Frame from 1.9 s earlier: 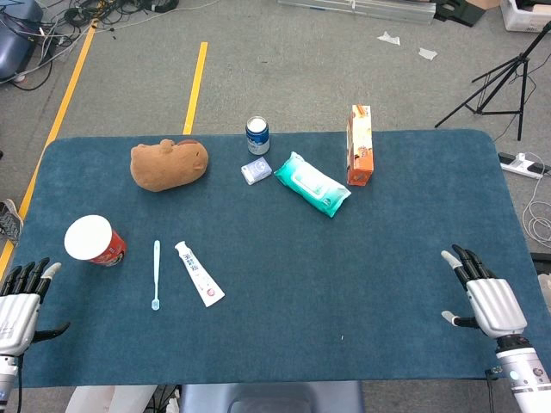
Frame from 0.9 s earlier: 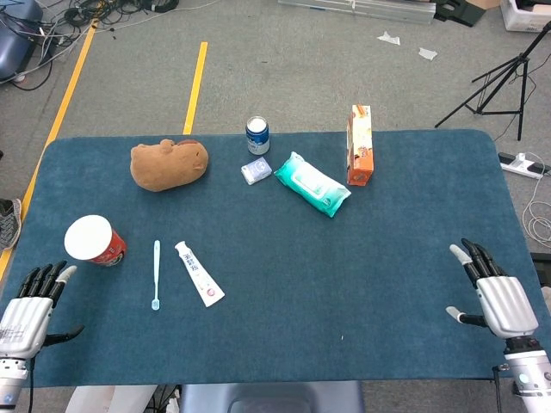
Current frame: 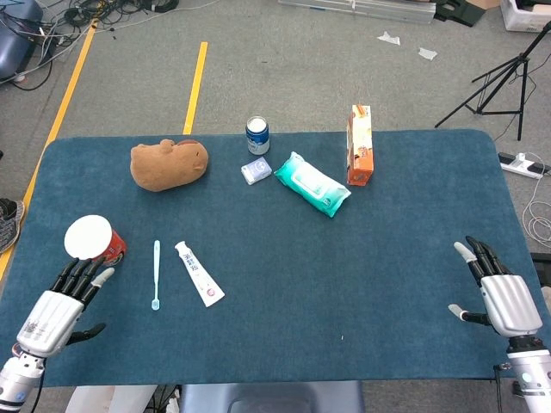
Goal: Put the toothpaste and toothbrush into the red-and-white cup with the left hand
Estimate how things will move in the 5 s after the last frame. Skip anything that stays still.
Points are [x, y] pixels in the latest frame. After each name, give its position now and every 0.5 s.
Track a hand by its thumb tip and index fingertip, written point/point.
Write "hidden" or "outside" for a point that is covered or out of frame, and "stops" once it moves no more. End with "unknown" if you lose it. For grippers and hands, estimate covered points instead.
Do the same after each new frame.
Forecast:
left robot hand: [104, 325]/[113, 269] [131, 322]/[153, 272] [158, 313]/[184, 273] [174, 297]/[203, 264] [173, 289]/[203, 262] [169, 284]/[200, 258] [169, 282]/[200, 256] [171, 281]/[202, 256] [169, 278]/[199, 254] [166, 276]/[194, 254] [163, 277]/[187, 255]
right robot hand: [449, 306]/[455, 244] [452, 304]/[459, 241] [455, 303]/[462, 240] [460, 301]/[470, 238] stops

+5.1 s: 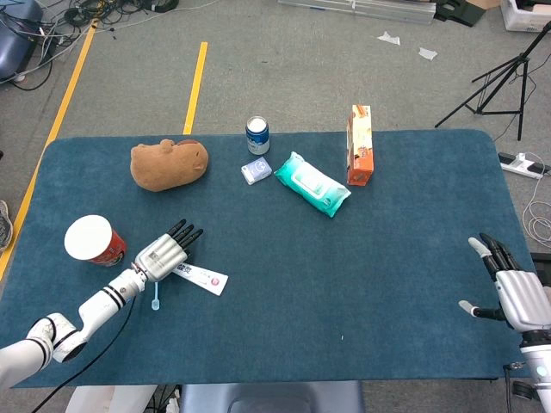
white toothpaste tube: [194, 274] [187, 270] [184, 269] [184, 269] [184, 270] [184, 271] [184, 271] [184, 271] [185, 271] [184, 269] [181, 266]
left robot hand: [162, 277]/[185, 256] [157, 280]/[175, 256] [158, 286]/[176, 256] [169, 287]/[184, 258] [177, 285]/[187, 259] [181, 285]/[189, 262] [183, 285]/[190, 262] [184, 284]/[189, 262] [185, 283]/[189, 263] [185, 281]/[188, 261] [185, 277]/[187, 256]

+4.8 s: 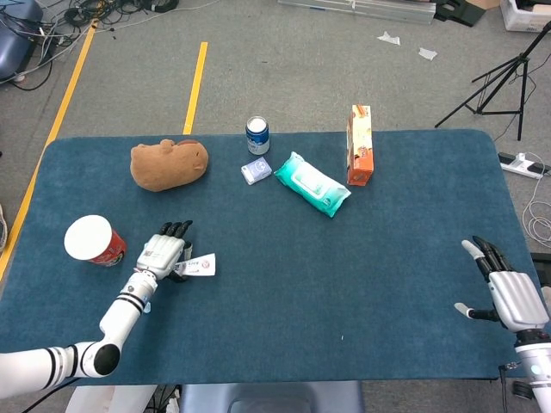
white toothpaste tube: [182, 268] [180, 263] [184, 252] [185, 242] [184, 231] [176, 221] [159, 213] [133, 209] [106, 209] [91, 215] [90, 220]
left robot hand: [184, 279]/[188, 258] [187, 274]/[185, 253] [191, 266]/[186, 238] [192, 256]/[183, 225] [190, 245]/[178, 214] [183, 235]/[168, 203] [166, 226]/[149, 194] [140, 222]/[121, 190] [114, 221]/[94, 190] [100, 225]/[80, 197] [99, 229]/[79, 202]
right robot hand: [455, 305]/[462, 241] [455, 305]/[462, 241] [453, 306]/[460, 242] [457, 307]/[465, 241] [466, 301]/[471, 234] [472, 295]/[476, 227] [475, 293]/[480, 224] [474, 293]/[478, 224] [473, 293]/[476, 225] stops

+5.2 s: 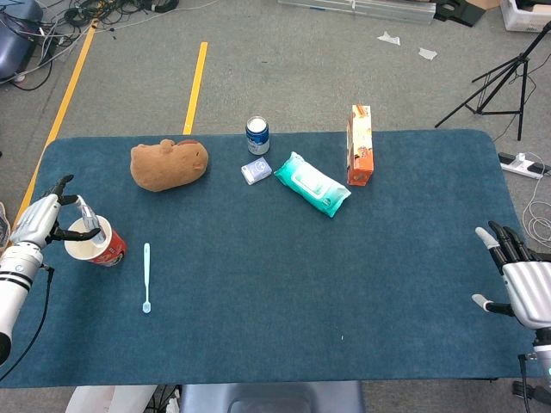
white toothpaste tube: [91, 220] [93, 221] [90, 221] [78, 222] [77, 227] [77, 231] [78, 234] [83, 236] stops
left robot hand: [100, 230]/[80, 202] [102, 231]/[81, 204] [98, 231]/[77, 205] [87, 230]/[65, 205] [84, 236]/[65, 210] [84, 239]/[65, 213] [85, 243]/[66, 217] [90, 246]/[72, 219] [96, 248]/[79, 220] stops

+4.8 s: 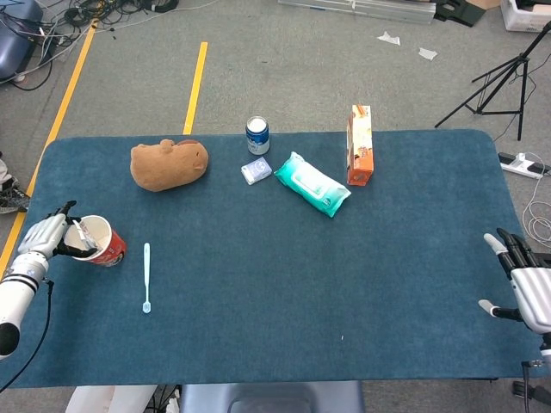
left robot hand: [96, 250]/[80, 222] [92, 244]/[77, 218] [89, 242]/[76, 216] [87, 242]/[77, 216] [86, 243]/[84, 215] [85, 242]/[84, 209] [81, 240]/[77, 203] [80, 240]/[74, 198] [85, 252]/[80, 200] [91, 276]/[93, 224] [88, 282]/[94, 256]
right robot hand: [480, 302]/[485, 235] [479, 301]/[484, 235] [478, 301]/[483, 235] [477, 301]/[481, 235] [476, 301]/[480, 235] [476, 301]/[480, 235] [476, 301]/[480, 235] [478, 299]/[483, 232] [481, 296]/[487, 228] [485, 294]/[490, 224] [486, 293]/[492, 224]

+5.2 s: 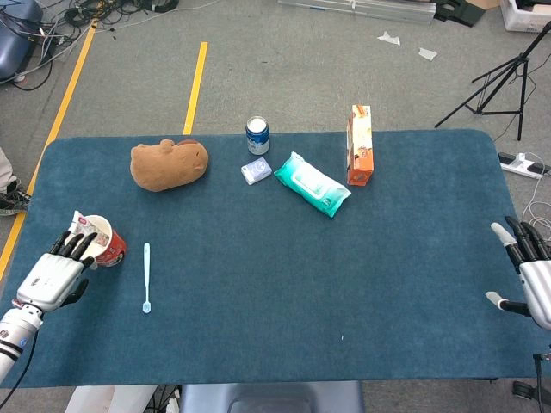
left robot hand: [87, 280]/[95, 266] [97, 285]/[112, 253] [111, 298]/[124, 269] [126, 303]/[136, 269] [143, 306]/[153, 273] [147, 305]/[157, 274] [142, 301]/[152, 269] [148, 303]/[156, 272] stops

